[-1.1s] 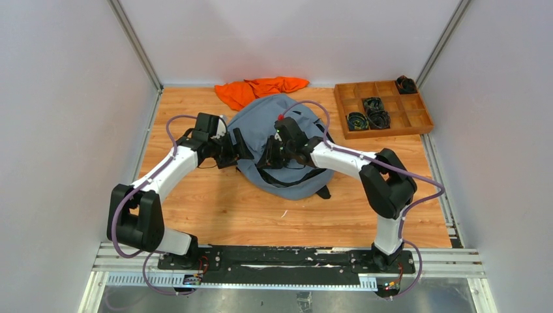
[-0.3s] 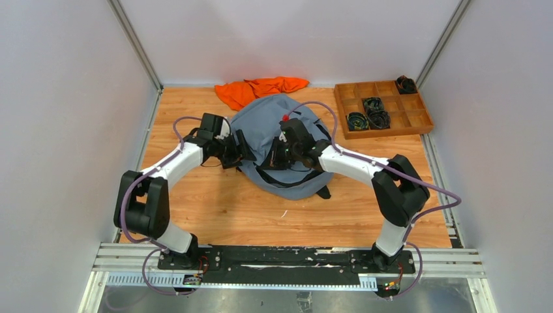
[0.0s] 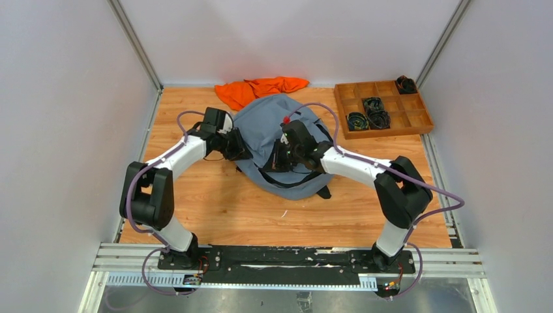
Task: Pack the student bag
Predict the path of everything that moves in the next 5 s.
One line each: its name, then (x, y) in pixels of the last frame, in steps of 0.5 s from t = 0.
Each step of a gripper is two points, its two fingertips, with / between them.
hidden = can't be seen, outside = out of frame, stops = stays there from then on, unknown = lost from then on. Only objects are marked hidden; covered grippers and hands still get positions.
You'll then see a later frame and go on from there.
blue-grey backpack: (282, 147) (269, 147) (270, 147) (268, 147) (268, 147) (259, 147) (257, 148) (257, 148) (257, 148) (257, 152) (254, 156)
robot's left gripper: (249, 157)/(251, 155) (233, 145)/(233, 145) (220, 135)/(238, 128) (240, 183)/(262, 175) (258, 179)/(258, 179) (216, 164)/(216, 164) (244, 160)/(265, 169) (273, 165)/(290, 182) (284, 172)/(285, 173) (272, 179)/(272, 179) (263, 186)/(263, 186)
robot's right gripper: (264, 170)/(264, 170) (291, 182)/(291, 182) (297, 184)/(297, 184) (292, 181)/(292, 181) (295, 182)/(295, 182) (312, 169)/(312, 169) (310, 173)/(310, 173) (310, 173)/(310, 173) (309, 172)/(309, 172) (308, 161)/(308, 161) (300, 147)/(300, 147)

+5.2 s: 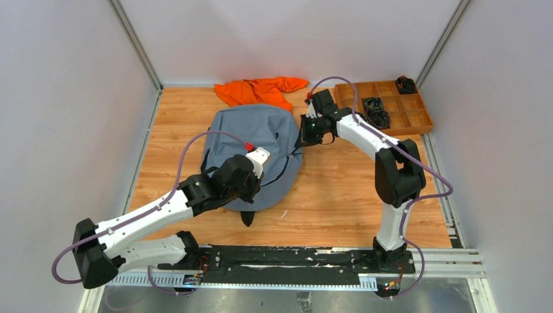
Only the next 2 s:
blue-grey backpack: (253, 157) (252, 154) (251, 148) (261, 163) (262, 165)
robot's left gripper: (260, 188)/(260, 188) (253, 178)/(253, 178) (239, 134)/(239, 134) (278, 162)/(292, 174) (237, 140)/(262, 144)
robot's right gripper: (297, 145)/(297, 145) (294, 134)/(294, 134) (292, 106)/(294, 106) (341, 114)/(360, 121) (371, 137)/(394, 144)

